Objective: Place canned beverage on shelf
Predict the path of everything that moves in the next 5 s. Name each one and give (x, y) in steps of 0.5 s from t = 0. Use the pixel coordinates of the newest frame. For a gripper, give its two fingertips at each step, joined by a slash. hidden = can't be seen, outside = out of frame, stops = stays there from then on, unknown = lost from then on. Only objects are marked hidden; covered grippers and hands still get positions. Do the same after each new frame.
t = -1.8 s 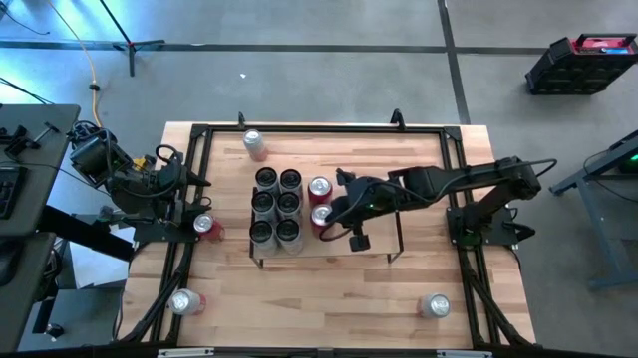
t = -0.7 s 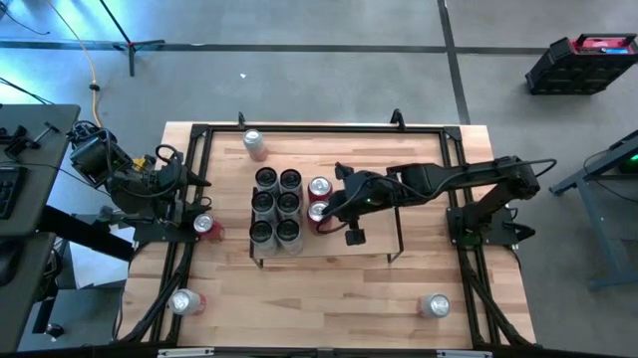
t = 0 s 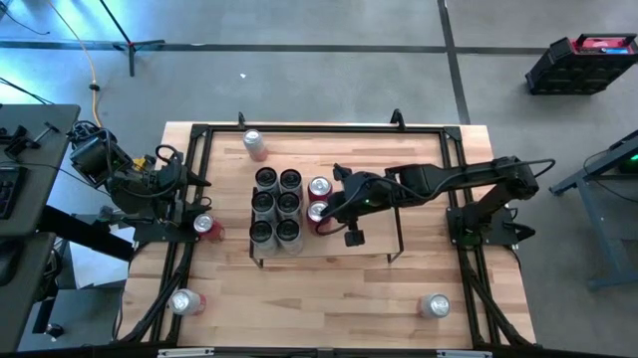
robot's right gripper: (321, 213)/(321, 213) (318, 197)/(318, 197) (319, 186)/(319, 186) (316, 186)/(316, 186) (317, 183)/(317, 183) (315, 208)/(315, 208) (314, 217)/(314, 217) (312, 214)/(312, 214) (327, 229)/(327, 229) (347, 287)/(347, 287) (341, 327)/(341, 327)

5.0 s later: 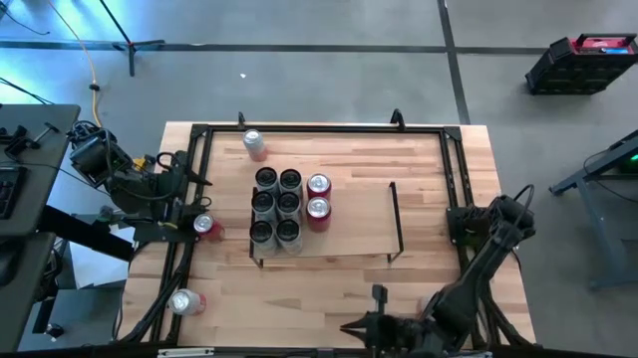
red soda can: (208, 228) (208, 228) (208, 228) (208, 228) (208, 228) (208, 228) (208, 229) (207, 231) (203, 248) (209, 271) (222, 302)
robot's left gripper: (213, 186)/(210, 210) (221, 191)/(219, 214) (222, 204)/(217, 228) (207, 210)/(205, 234) (204, 206)/(204, 229) (207, 210)/(205, 233) (209, 213)/(206, 235) (209, 220)/(204, 239) (200, 232)/(193, 252) (208, 247)/(199, 268) (220, 284)/(210, 306)
robot's right gripper: (341, 327)/(341, 327) (336, 324)/(336, 324) (335, 317)/(335, 317) (333, 309)/(333, 309) (336, 316)/(336, 316) (336, 316)/(336, 316) (334, 321)/(334, 321) (334, 321)/(334, 321) (334, 312)/(334, 312) (330, 303)/(330, 303) (330, 305)/(330, 305)

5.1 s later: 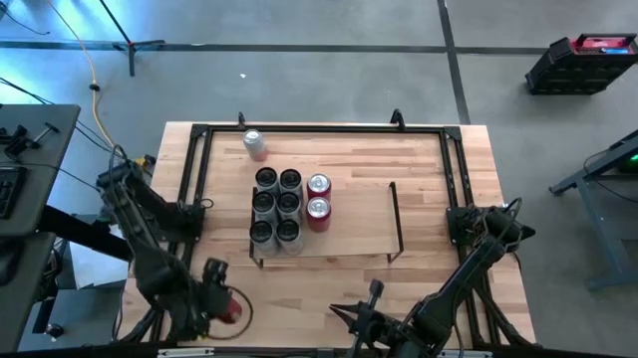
red soda can: (225, 309) hidden hidden hidden hidden (266, 302) (266, 302) (266, 302) (268, 302) (272, 300) (273, 299)
robot's left gripper: (224, 291)/(214, 314) (246, 303)/(244, 326) (252, 294)/(251, 317) (267, 290)/(267, 315) (272, 290)/(270, 317) (252, 280)/(246, 310) (238, 266)/(235, 297) (238, 259)/(236, 289) (241, 253)/(240, 284) stops
robot's right gripper: (330, 306)/(330, 306) (325, 317)/(325, 317) (321, 319)/(321, 319) (315, 330)/(316, 330) (305, 334)/(308, 324) (278, 345)/(279, 322) (262, 338)/(261, 316) (265, 327)/(263, 306) (270, 330)/(268, 309) (282, 318)/(282, 297) (265, 324)/(264, 304)

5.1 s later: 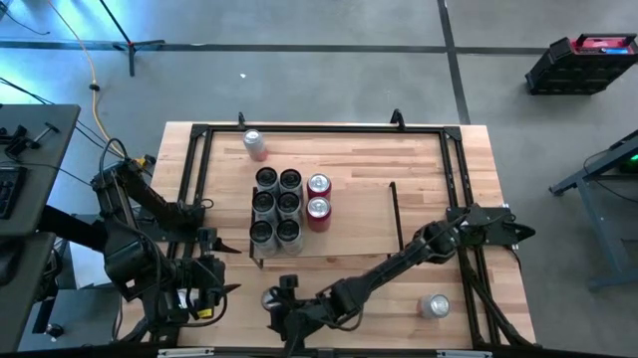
red soda can: (273, 299) (284, 300) (292, 300) (293, 300) (293, 300) (291, 301) (287, 304) (296, 306) (320, 305) (333, 297) (330, 296)
robot's right gripper: (268, 325)/(266, 304) (284, 331)/(283, 310) (300, 333)/(299, 311) (329, 317)/(338, 299) (303, 324)/(312, 301) (292, 317)/(300, 291) (280, 318)/(285, 290) (280, 315)/(284, 292) (315, 315)/(324, 295) (322, 300)/(334, 282) (316, 302)/(329, 281)

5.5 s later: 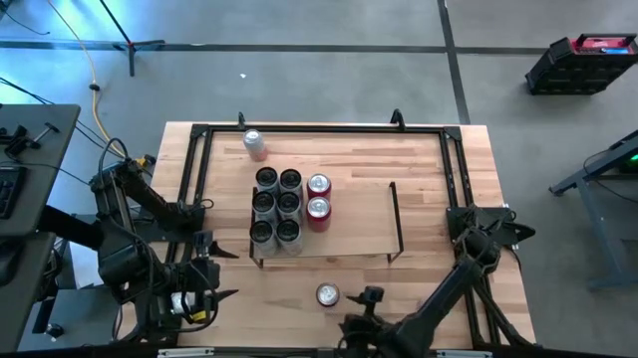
red soda can: (328, 295) (320, 297) (317, 297) (317, 297) (317, 297) (317, 299) (319, 304) (313, 310) stops
robot's right gripper: (338, 321)/(346, 296) (334, 316)/(338, 297) (325, 334)/(327, 313) (327, 321)/(331, 301) (305, 327)/(307, 305) (307, 327)/(308, 305) (329, 330)/(331, 309) (321, 318)/(326, 297) (322, 331)/(324, 309) (325, 332)/(329, 310) (309, 352)/(308, 328)

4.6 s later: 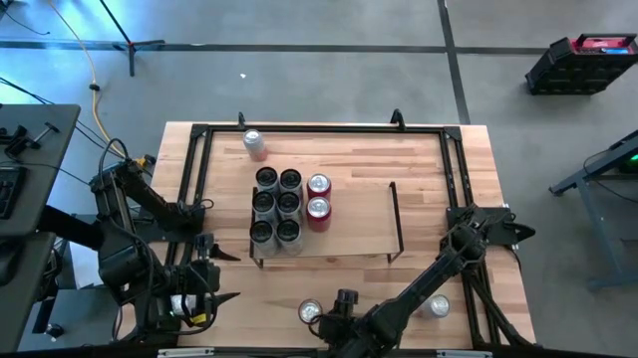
robot's right gripper: (326, 336)/(329, 314) (305, 348)/(305, 325) (303, 333)/(302, 310) (311, 333)/(314, 310) (298, 309)/(303, 287) (304, 310)/(307, 288) (311, 302)/(316, 281) (305, 318)/(306, 295) (305, 310)/(309, 288) (311, 305)/(315, 284) (336, 305)/(342, 285)

